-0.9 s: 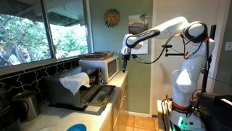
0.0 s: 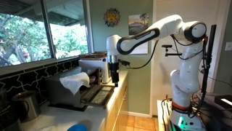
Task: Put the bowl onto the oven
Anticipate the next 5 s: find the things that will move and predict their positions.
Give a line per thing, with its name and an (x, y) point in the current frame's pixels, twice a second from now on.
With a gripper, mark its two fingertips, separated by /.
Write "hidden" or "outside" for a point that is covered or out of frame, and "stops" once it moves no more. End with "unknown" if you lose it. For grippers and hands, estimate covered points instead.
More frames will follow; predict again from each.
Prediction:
blue bowl: (76, 130) (76, 130) (76, 130) (76, 130) (76, 130) (76, 130) (79, 130) (72, 126) (66, 89) (64, 78) (78, 62)
gripper: (114, 83)/(117, 87) (109, 95)/(115, 99) (100, 95)/(102, 102) (89, 105)/(88, 114) (83, 114)/(82, 124) (82, 121)/(81, 128) (81, 125)/(80, 127) (75, 121)/(75, 121) (69, 85)/(69, 85) (69, 77)/(68, 77) (83, 58)/(83, 58)

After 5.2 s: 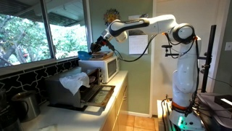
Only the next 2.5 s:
blue bowl: (84, 55) (86, 56) (93, 60) (89, 63) (87, 65) (86, 68)
gripper: (90, 55)/(89, 55) (92, 56)/(91, 56) (98, 60)/(98, 60) (95, 63)/(95, 63) (93, 65)/(93, 64) (94, 66)/(91, 65)

